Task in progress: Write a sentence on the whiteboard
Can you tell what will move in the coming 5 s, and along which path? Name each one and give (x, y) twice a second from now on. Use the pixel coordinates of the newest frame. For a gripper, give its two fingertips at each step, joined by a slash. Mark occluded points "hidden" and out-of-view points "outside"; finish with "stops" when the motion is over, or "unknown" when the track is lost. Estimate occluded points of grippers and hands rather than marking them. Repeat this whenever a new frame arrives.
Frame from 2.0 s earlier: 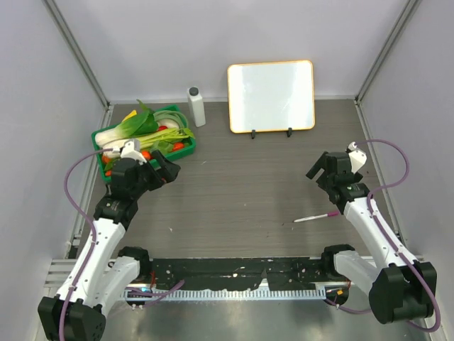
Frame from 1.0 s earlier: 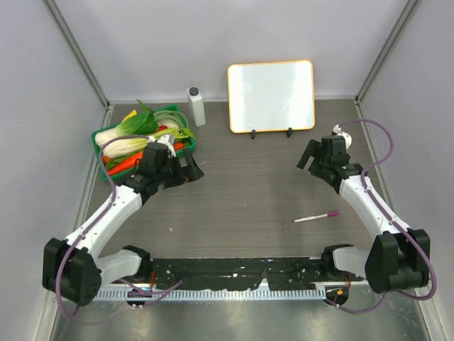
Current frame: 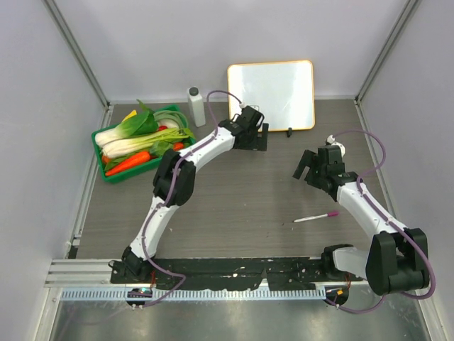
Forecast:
orange-framed whiteboard: (271, 97) (271, 97) (271, 97) (271, 97) (268, 105) (262, 122) (252, 138) (234, 148) (218, 160) (214, 168) (214, 170)
robot's left gripper: (241, 147)/(263, 148) (241, 141)/(262, 143) (248, 137)/(259, 137) (251, 135)/(254, 135) (246, 142)/(249, 142) (241, 162)/(244, 162) (228, 181)/(231, 181) (212, 193)/(215, 192) (199, 208)/(203, 207) (199, 216)/(202, 215) (191, 221)/(203, 220)
robot's right gripper: (296, 174)/(319, 183) (296, 175)/(319, 185) (296, 178)/(318, 187) (295, 178)/(317, 187) (295, 176)/(317, 185) (298, 176)/(320, 186) (299, 179)/(321, 189) (298, 181)/(320, 191) (298, 184)/(319, 195) (300, 193)/(320, 208) (305, 201)/(321, 216)

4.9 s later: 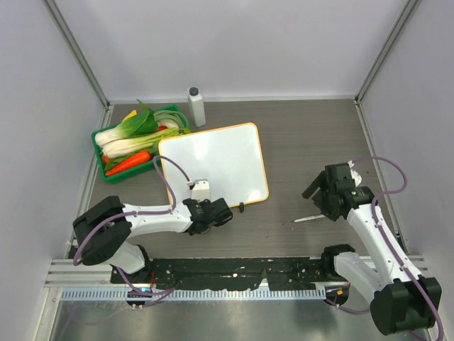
white marker with magenta cap: (316, 217) (316, 217) (316, 217) (316, 213) (311, 195) (303, 170) (294, 154) (286, 146) (278, 145) (265, 141) (252, 138)
robot's left gripper: (197, 219)/(202, 218) (183, 225)/(205, 223) (182, 228)/(204, 228) (181, 222)/(205, 222) (179, 209)/(204, 210) (198, 192)/(224, 199) (237, 171)/(256, 166) (260, 163)/(265, 155) (273, 167)/(278, 161) (276, 168)/(277, 168) (256, 163)/(257, 163)
robot's right gripper: (305, 197)/(323, 212) (305, 205)/(320, 218) (312, 211)/(323, 221) (316, 214)/(317, 214) (311, 199)/(312, 200) (304, 167)/(305, 168) (296, 147)/(297, 147) (287, 140)/(287, 141) (283, 143)/(283, 144) (284, 143)/(284, 144) (278, 149)/(287, 159)

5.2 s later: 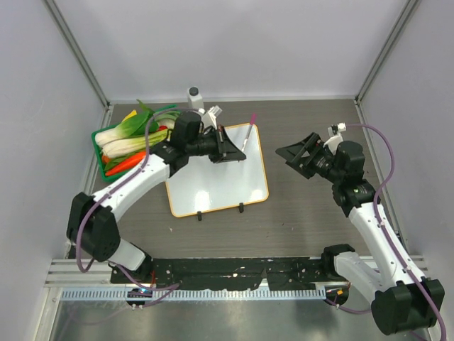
white marker with magenta cap: (248, 136) (237, 143) (232, 152) (236, 155) (240, 158) (241, 160) (243, 163) (241, 161) (241, 161) (241, 162) (244, 164)
robot's left gripper: (245, 157)/(246, 157) (220, 157)/(221, 157) (221, 178)/(221, 178) (225, 182)/(226, 182) (227, 185)/(227, 185) (226, 187)/(227, 188) (227, 187)/(227, 187) (227, 186)/(227, 186) (227, 188)/(228, 188) (227, 188)/(227, 188) (217, 182)/(227, 191)
robot's right gripper: (277, 151)/(287, 161) (254, 155)/(263, 161) (232, 155)/(233, 153) (227, 163)/(227, 161) (227, 168)/(226, 166) (228, 170)/(227, 169) (230, 171)/(230, 170) (230, 177)/(229, 173) stops

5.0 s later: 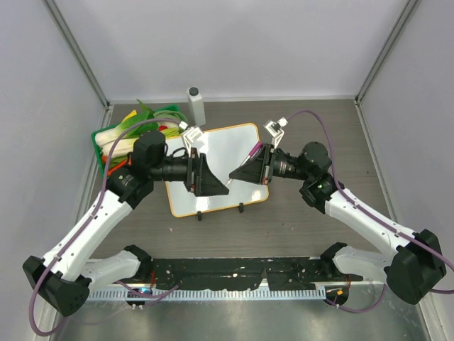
orange-framed whiteboard: (214, 170) (214, 170) (214, 170) (214, 170) (214, 170) (214, 169) (221, 173) (234, 183) (243, 189) stops
white marker with magenta cap: (243, 164) (249, 166) (262, 166) (261, 166) (261, 167) (261, 167) (261, 167) (267, 168) (273, 172) (275, 178) (277, 179)
robot's left gripper: (220, 182)/(229, 190) (190, 176)/(209, 180) (182, 201)/(205, 196) (189, 222)/(210, 219) (191, 220)/(205, 218) (199, 218)/(203, 217) (205, 221)/(208, 221) (218, 233)/(221, 234) (225, 242)/(229, 242) (218, 244)/(239, 247) (213, 225)/(240, 227)
robot's right gripper: (230, 175)/(230, 174) (238, 172)/(239, 171) (252, 169)/(254, 169) (251, 170)/(253, 170) (251, 171)/(253, 171) (250, 172)/(252, 172) (251, 171)/(253, 171) (256, 170)/(258, 170) (263, 175)/(265, 174) (265, 179)/(267, 179) (270, 190)/(272, 190)

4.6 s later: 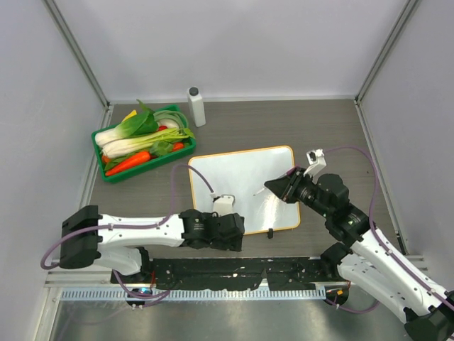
white marker with magenta cap: (275, 180) (277, 178) (280, 176) (276, 167) (272, 155) (274, 156) (274, 157) (275, 157) (276, 158) (275, 159) (270, 160)
robot's left gripper: (218, 240)/(241, 243) (211, 218)/(238, 218) (203, 188)/(226, 181) (182, 173)/(199, 161) (173, 176)/(182, 161) (166, 169)/(176, 156) (165, 171)/(174, 157) (169, 180)/(179, 167) (174, 194)/(183, 181) (175, 196)/(184, 181) (178, 190)/(187, 176)
robot's right gripper: (267, 183)/(268, 183) (272, 192)/(274, 192) (279, 188)/(281, 189) (266, 168)/(268, 168) (263, 157)/(265, 158) (265, 158)/(267, 159) (266, 159)/(268, 159) (267, 159)/(269, 159) (267, 161)/(270, 161) (267, 162)/(269, 162) (263, 162)/(265, 163)

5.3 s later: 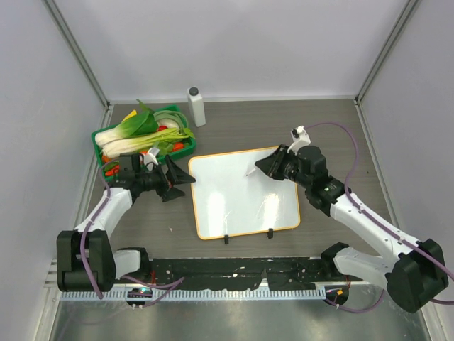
white marker with magenta cap: (266, 160) (253, 157) (244, 158) (233, 162) (222, 168) (216, 169) (213, 165) (213, 165) (213, 166) (212, 170) (211, 179)
robot's left gripper: (184, 192)/(194, 179) (192, 189)/(201, 178) (195, 194)/(202, 188) (196, 195)/(199, 192) (197, 196)/(200, 194) stops
robot's right gripper: (257, 164)/(259, 164) (245, 159)/(247, 159) (237, 159)/(239, 159) (225, 164)/(227, 164) (214, 174)/(217, 173) (208, 174)/(210, 173) (206, 171)/(208, 170) (205, 171)/(208, 169) (205, 171)/(208, 170) (206, 176)/(209, 175) (205, 184)/(208, 182)

